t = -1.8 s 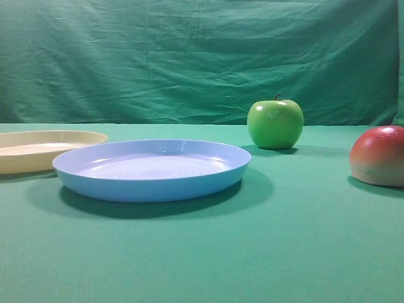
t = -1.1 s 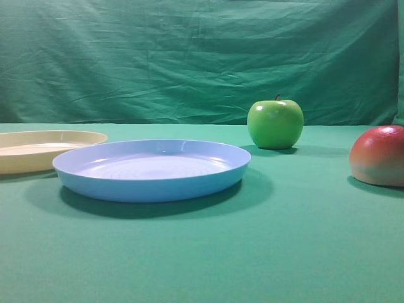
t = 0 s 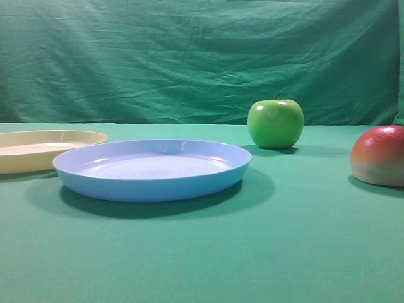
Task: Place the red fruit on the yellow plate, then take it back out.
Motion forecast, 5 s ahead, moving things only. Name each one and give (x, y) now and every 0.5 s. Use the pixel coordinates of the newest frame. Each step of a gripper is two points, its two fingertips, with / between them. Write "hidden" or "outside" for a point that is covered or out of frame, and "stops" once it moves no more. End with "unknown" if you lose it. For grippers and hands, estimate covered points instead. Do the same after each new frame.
red fruit: (386, 157) (386, 157) (386, 157) (386, 157) (386, 157) (386, 157) (388, 142) (305, 58) (168, 25) (61, 66) (38, 111)
black robot gripper: outside outside outside outside (353, 118)/(403, 117) (347, 150)/(403, 144) (349, 159)/(403, 151) (274, 70)/(324, 57) (140, 31)/(190, 19) (34, 69)/(82, 60) (8, 110)/(67, 106)

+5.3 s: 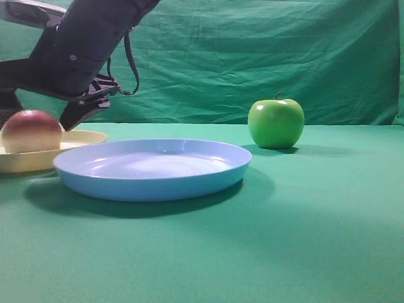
black robot gripper: (0, 129)/(66, 129) (37, 33)/(66, 38) outside outside outside outside outside outside outside outside outside

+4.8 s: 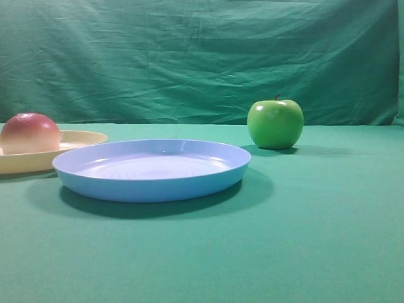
red fruit: (30, 136) (30, 136) (30, 136) (30, 136) (30, 136) (30, 136) (30, 136) (30, 136) (38, 128) (86, 80) (134, 32)
black robot gripper: outside outside outside outside outside outside (79, 53)/(99, 54) (36, 99)/(82, 99) (9, 130)/(74, 129) (64, 83)/(113, 85) (119, 35)/(152, 40)

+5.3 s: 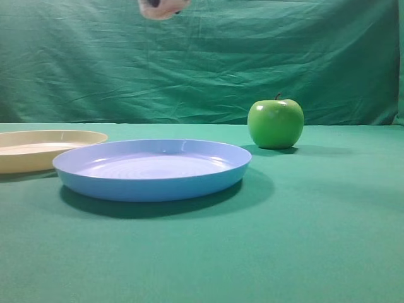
red fruit: (164, 2) (257, 58) (350, 114) (389, 145) (391, 160) stops
black robot gripper: (154, 5)/(177, 11) (248, 71)/(271, 68) (342, 136)/(364, 126) (362, 133)/(402, 125) (333, 85)/(403, 87) outside outside outside outside outside outside

